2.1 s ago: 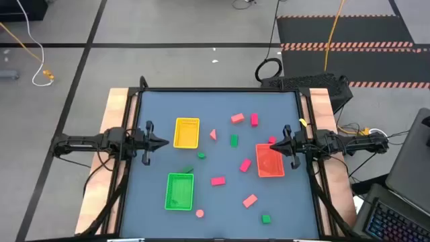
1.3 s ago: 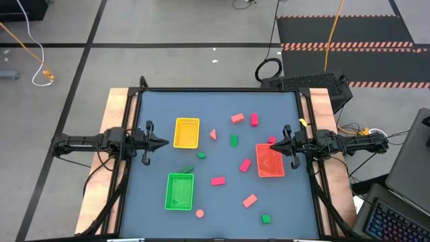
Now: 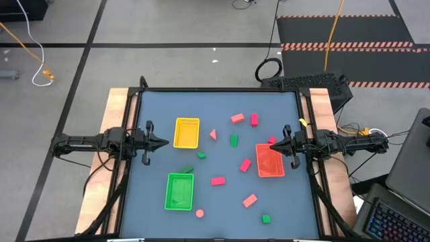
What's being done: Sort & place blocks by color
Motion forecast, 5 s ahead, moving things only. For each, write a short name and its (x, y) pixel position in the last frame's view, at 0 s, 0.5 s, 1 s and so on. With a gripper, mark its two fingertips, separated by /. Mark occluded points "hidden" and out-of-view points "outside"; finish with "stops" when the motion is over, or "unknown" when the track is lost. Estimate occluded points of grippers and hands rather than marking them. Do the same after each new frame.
robot's left gripper: (169, 143)/(169, 143) (169, 143)/(169, 143) (169, 143)/(169, 143) (169, 143)/(169, 143) (169, 143)/(169, 143) (169, 143)/(169, 143) (169, 143)/(169, 143) (169, 143)/(169, 143) (169, 143)/(169, 143) (167, 139)/(167, 139) (150, 127)/(150, 127)
robot's right gripper: (270, 149)/(270, 149) (270, 149)/(270, 149) (270, 149)/(270, 149) (270, 149)/(270, 149) (267, 140)/(268, 134) (260, 126)/(264, 118) (272, 133)/(278, 127) (273, 138)/(278, 131) (271, 137)/(276, 130) stops

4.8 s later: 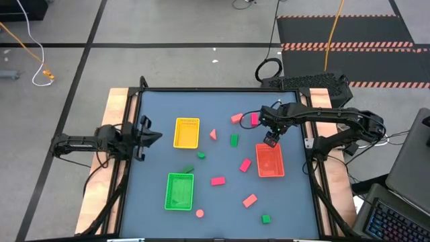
small red block: (272, 140) (272, 140) hidden hidden hidden (274, 128) (274, 128) (273, 128) (269, 128) (255, 131) (266, 151)
robot's left gripper: (162, 135)/(162, 135) (149, 120)/(149, 122) (171, 114)/(174, 124) (196, 115)/(200, 124) stops
robot's right gripper: (271, 137)/(276, 129) (268, 136)/(273, 128) (271, 139)/(276, 132) (271, 139)/(275, 132) (273, 129)/(278, 122) (272, 129)/(277, 122) (269, 133)/(275, 123) (271, 132)/(277, 125) (268, 131)/(270, 128) (255, 135)/(256, 130) (267, 154)/(268, 149)

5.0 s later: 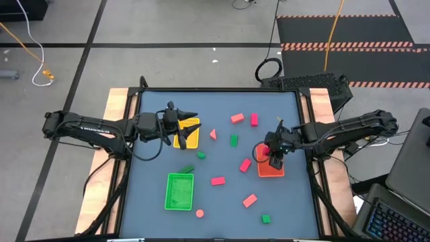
small red block: (266, 151) (269, 153) (272, 156) (273, 158) (273, 158) (273, 158) (273, 158) hidden hidden hidden hidden
red rectangular block: (254, 120) (254, 120) (254, 120) (254, 120) (254, 119) (253, 118) (255, 123) (260, 142) (265, 153) (267, 158) (267, 161)
robot's right gripper: (267, 154)/(268, 149) (267, 157)/(271, 146) (254, 130)/(261, 121) (249, 124)/(256, 117) (250, 122)/(257, 115) (252, 120)/(255, 117) (253, 121)/(255, 117) (258, 144)/(260, 140) (268, 157)/(270, 153) (270, 160)/(272, 155) (268, 161)/(273, 153)

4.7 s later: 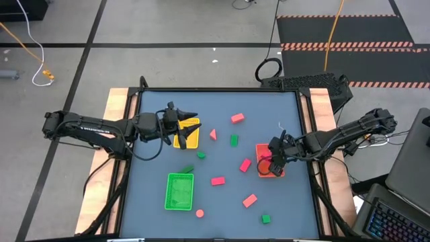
robot's left gripper: (198, 114)/(202, 124) (198, 114)/(202, 124) (198, 114)/(202, 123) (197, 118)/(201, 128) (206, 131)/(209, 141) (205, 147)/(206, 157) (203, 154)/(202, 163) (203, 150)/(202, 159) (202, 153)/(201, 161) (203, 155)/(203, 159) (207, 160)/(207, 164)
robot's right gripper: (269, 160)/(273, 154) (262, 156)/(266, 147) (244, 140)/(248, 131) (235, 128)/(240, 120) (234, 127)/(238, 119) (233, 130)/(237, 121) stops

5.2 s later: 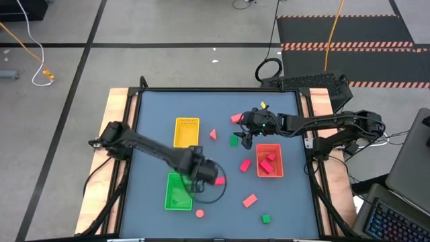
robot's left gripper: (198, 168)/(198, 172) (187, 178)/(187, 183) (188, 169)/(188, 181) (195, 154)/(198, 163) (209, 161)/(211, 170) (224, 135)/(228, 143) (232, 132)/(236, 138) (234, 135)/(240, 140) (231, 135)/(236, 140) (224, 144)/(229, 150) (226, 138)/(225, 146)
robot's right gripper: (233, 133)/(236, 124) (232, 132)/(235, 123) (232, 132)/(235, 123) (232, 132)/(235, 123) (234, 134)/(237, 125) (235, 134)/(239, 125) (251, 133)/(255, 125) (255, 122)/(260, 113) (255, 123)/(261, 115) stops

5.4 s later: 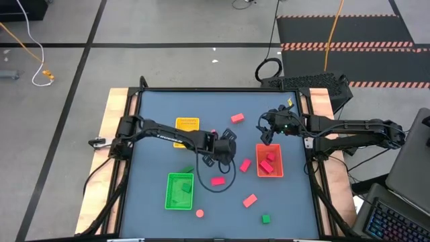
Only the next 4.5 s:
robot's left gripper: (229, 144)/(224, 150) (227, 140)/(222, 146) (226, 143)/(221, 149) (226, 146)/(222, 150) (223, 150)/(220, 155) (206, 156)/(203, 162) (191, 172)/(190, 179) (176, 177)/(177, 184) (178, 170)/(179, 184) (207, 143)/(209, 156)
robot's right gripper: (256, 126)/(261, 118) (255, 127)/(260, 119) (255, 128)/(260, 119) (255, 128)/(260, 119) (255, 128)/(260, 119) (255, 128)/(260, 119) (255, 128)/(259, 119) (250, 127)/(254, 118) (249, 129)/(252, 120) (246, 152)/(246, 141)

